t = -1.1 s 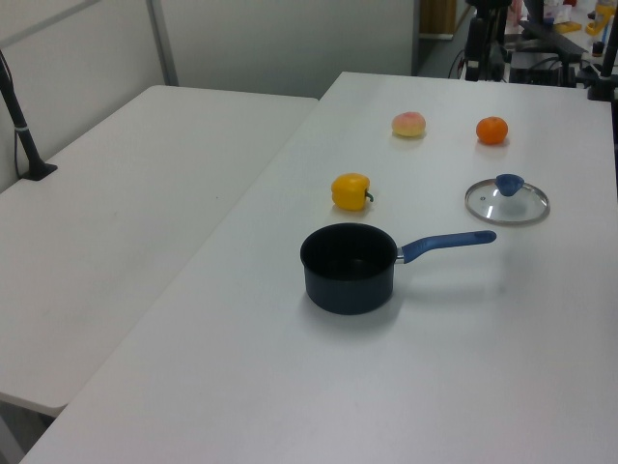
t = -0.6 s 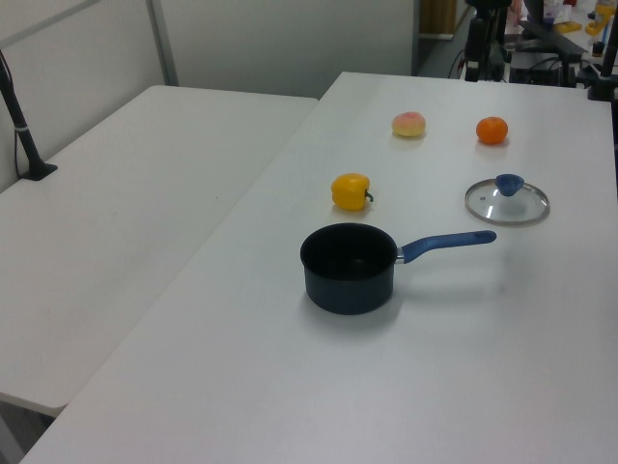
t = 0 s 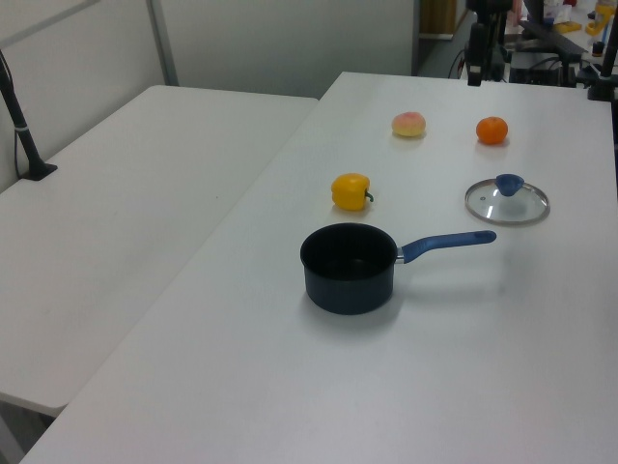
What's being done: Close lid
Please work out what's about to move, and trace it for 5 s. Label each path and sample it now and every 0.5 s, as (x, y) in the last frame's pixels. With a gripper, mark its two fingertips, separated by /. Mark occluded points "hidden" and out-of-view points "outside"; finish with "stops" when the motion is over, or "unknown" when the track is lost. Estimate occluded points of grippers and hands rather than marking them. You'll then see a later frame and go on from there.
glass lid with blue knob: (507, 200) (507, 200) (507, 200) (507, 200) (507, 200) (507, 200) (509, 196) (506, 178) (491, 145) (450, 128) (395, 174)
gripper: (483, 71)/(474, 87) (501, 100)/(494, 117) (530, 131)/(527, 148) (519, 147)/(515, 166) (515, 165)/(509, 185) (516, 176)/(508, 197) (514, 185)/(510, 198) (516, 179)/(512, 188) (502, 147)/(498, 156) (457, 114)/(454, 123) (399, 167)/(397, 178)

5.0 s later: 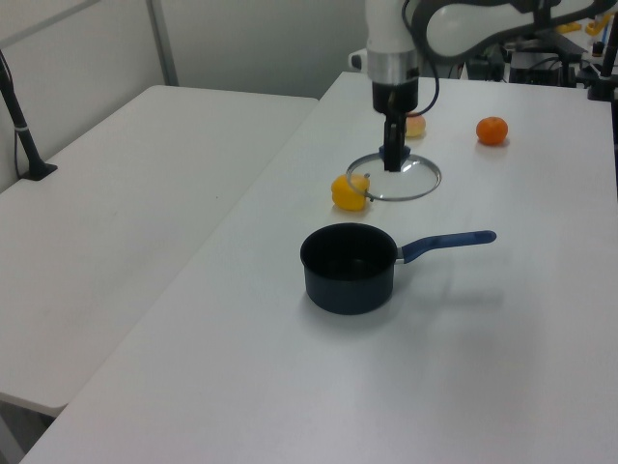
glass lid with blue knob: (394, 175) (364, 224) (350, 244) (347, 246) stops
gripper: (399, 168)/(397, 179) (367, 218)/(366, 231) (350, 238)/(350, 252) (349, 239)/(349, 254) (349, 238)/(348, 252) (349, 236)/(349, 251) (350, 238)/(350, 252) (350, 227)/(349, 254) (369, 178)/(367, 205) (458, 97)/(456, 118) (511, 47)/(502, 61)

